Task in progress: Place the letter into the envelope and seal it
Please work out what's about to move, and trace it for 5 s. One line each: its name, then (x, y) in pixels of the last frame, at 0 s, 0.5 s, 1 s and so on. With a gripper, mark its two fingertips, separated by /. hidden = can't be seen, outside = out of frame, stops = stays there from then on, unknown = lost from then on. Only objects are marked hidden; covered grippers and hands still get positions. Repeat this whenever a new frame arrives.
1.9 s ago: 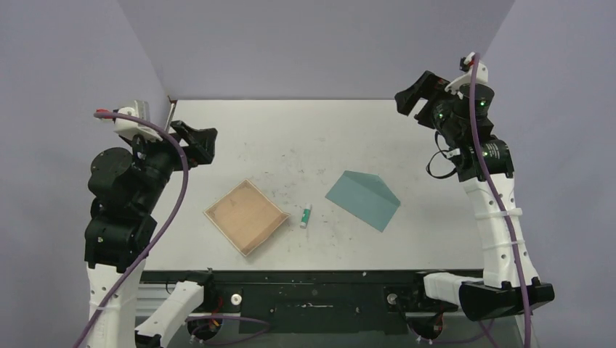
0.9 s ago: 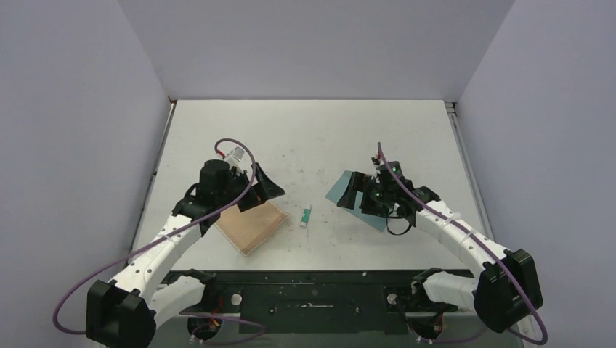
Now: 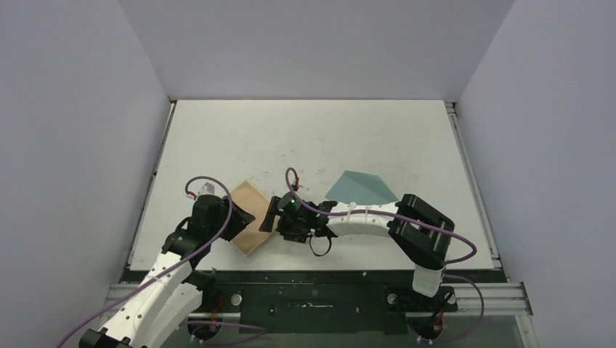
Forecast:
tan and cream letter sheet: (247, 217) (248, 218) (258, 190) (284, 169) (297, 182) (301, 186) (298, 186) (297, 189) (297, 182) (287, 167) (285, 172)
robot's left gripper: (244, 225)/(253, 217) (238, 227)/(248, 217) (220, 189)/(243, 174) (250, 143)/(273, 143) (267, 142)/(283, 161) (272, 157)/(281, 173) (277, 164)/(283, 177) (284, 170)/(286, 174) (283, 176)/(283, 178) (288, 150)/(289, 151) (286, 149)/(286, 150)
robot's right gripper: (261, 228)/(285, 236) (265, 228)/(269, 229) (263, 183)/(265, 184) (303, 168)/(304, 168) (316, 183)/(316, 181) (318, 185)/(318, 183) (316, 182)/(316, 180) (317, 185)/(317, 183) (317, 183)/(317, 181) (290, 203)/(292, 186) (312, 165)/(321, 147)

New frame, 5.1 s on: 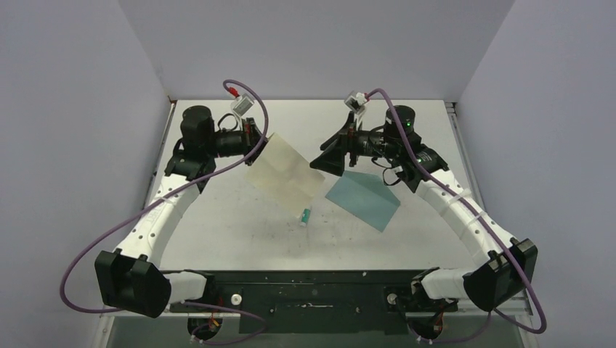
tan and cream letter sheet: (286, 174) (279, 178) (286, 155) (314, 126) (301, 117) (289, 121) (287, 126) (288, 130) (288, 130) (289, 134) (289, 139)
robot's left gripper: (287, 153)/(287, 154) (285, 155)/(285, 156) (256, 132)/(265, 145) (216, 132)/(238, 123) (279, 126)/(289, 120) (287, 121)/(292, 115) (289, 121)/(290, 120) (288, 123)/(289, 123) (290, 124)/(290, 124) (282, 121)/(283, 120) (284, 123)/(284, 122)
robot's right gripper: (310, 164)/(320, 147) (300, 182)/(300, 173) (305, 164)/(306, 163) (319, 143)/(321, 142) (302, 137)/(304, 136) (289, 143)/(289, 143) (287, 147)/(288, 147) (310, 139)/(316, 138) (290, 146)/(291, 145) (291, 151)/(291, 150) (291, 145)/(290, 142)

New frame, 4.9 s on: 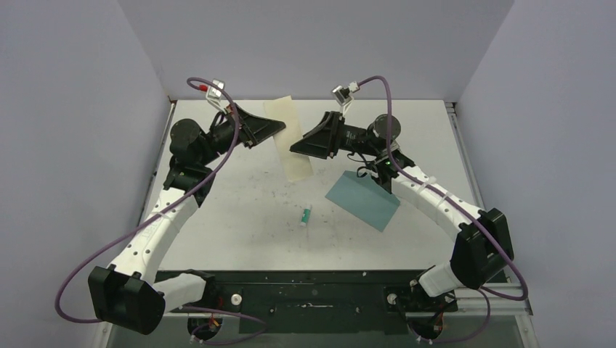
tan and cream letter sheet: (288, 138) (298, 139) (370, 162) (414, 196) (390, 205) (372, 198) (367, 192) (362, 185) (357, 179) (351, 177) (349, 180)
teal envelope: (364, 199) (364, 199) (364, 199) (363, 198) (355, 193) (342, 185) (340, 185) stops
robot's left gripper: (284, 123)/(284, 122) (284, 125)/(285, 124) (304, 177)/(320, 169) (330, 214)/(349, 205) (327, 197)/(342, 187) (315, 170)/(327, 162) (306, 175)/(320, 168) (310, 184)/(323, 177) (314, 185)/(324, 178) (315, 184)/(323, 179) (318, 175)/(324, 171)
robot's right gripper: (291, 147)/(291, 144) (290, 141)/(290, 141) (379, 141)/(381, 142) (418, 190)/(420, 191) (390, 198)/(392, 198) (371, 197)/(373, 198) (368, 172)/(370, 172) (359, 173)/(361, 173) (357, 178)/(358, 177) (346, 175)/(348, 175) (347, 183)/(348, 183)

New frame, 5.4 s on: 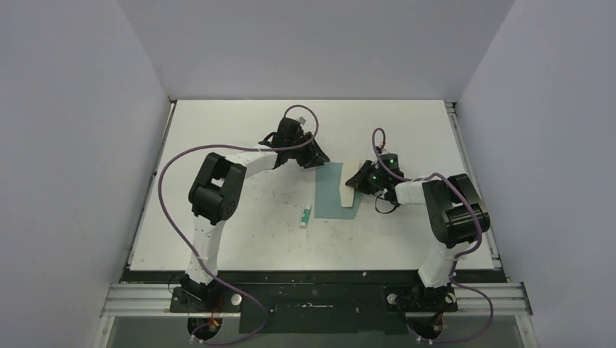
green and white glue stick: (305, 216) (305, 216) (303, 216) (290, 214) (272, 213) (258, 212) (255, 212) stops
robot's left gripper: (323, 163)/(328, 160) (321, 169)/(324, 167) (322, 169)/(323, 168) (323, 169)/(324, 168) (306, 172)/(324, 164) (244, 209)/(269, 200) (249, 216)/(267, 209) (248, 201)/(273, 192) (310, 183)/(320, 179) (319, 197)/(324, 195) (318, 197)/(326, 192)
robot's right gripper: (346, 183)/(348, 184) (346, 185)/(348, 186) (347, 192)/(348, 193) (338, 194)/(340, 196) (336, 192)/(338, 193) (336, 192)/(338, 193) (336, 191)/(338, 192) (335, 192)/(337, 192) (332, 189)/(337, 191) (333, 189)/(339, 191) (341, 192)/(346, 193)

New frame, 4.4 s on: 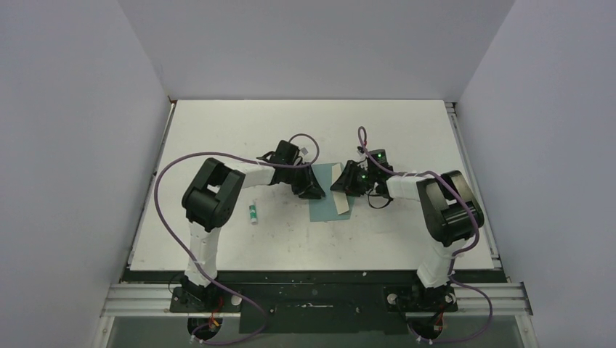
robot's left gripper: (320, 198)/(324, 195) (318, 197)/(325, 194) (300, 195)/(316, 187) (306, 199)/(316, 193) (305, 198)/(316, 192) (304, 195)/(314, 190) (304, 194)/(312, 190) (303, 191)/(310, 187) (265, 182)/(283, 175) (246, 219)/(259, 214) (255, 211)/(259, 210)
robot's right gripper: (333, 189)/(339, 191) (340, 191)/(346, 193) (343, 193)/(345, 193) (335, 192)/(337, 193) (329, 191)/(330, 192) (326, 191)/(328, 192) (333, 192)/(341, 194) (349, 187)/(358, 190) stops

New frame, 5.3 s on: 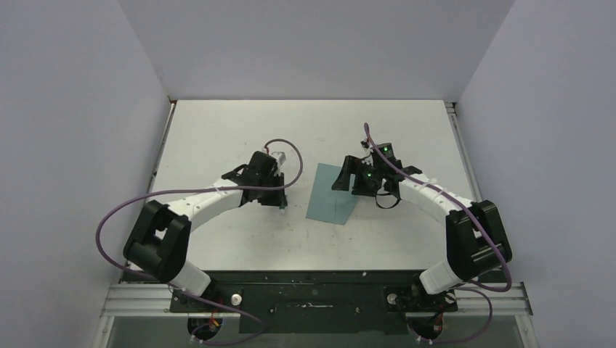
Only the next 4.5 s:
green and white glue stick: (283, 203) (304, 191) (305, 190) (305, 188) stops
robot's left gripper: (280, 203)/(285, 204) (306, 188)/(309, 190) (306, 189)/(309, 192) (303, 189)/(310, 193) (305, 190)/(308, 193) (304, 192)/(308, 195) (305, 194)/(308, 197) stops
robot's right gripper: (332, 188)/(351, 192) (305, 182)/(320, 183) (304, 181)/(309, 182) (302, 174)/(306, 175) (305, 175)/(313, 178) (307, 172)/(315, 175) (307, 170)/(314, 173) (307, 173)/(311, 175) (307, 175)/(310, 177) (339, 145)/(342, 147)

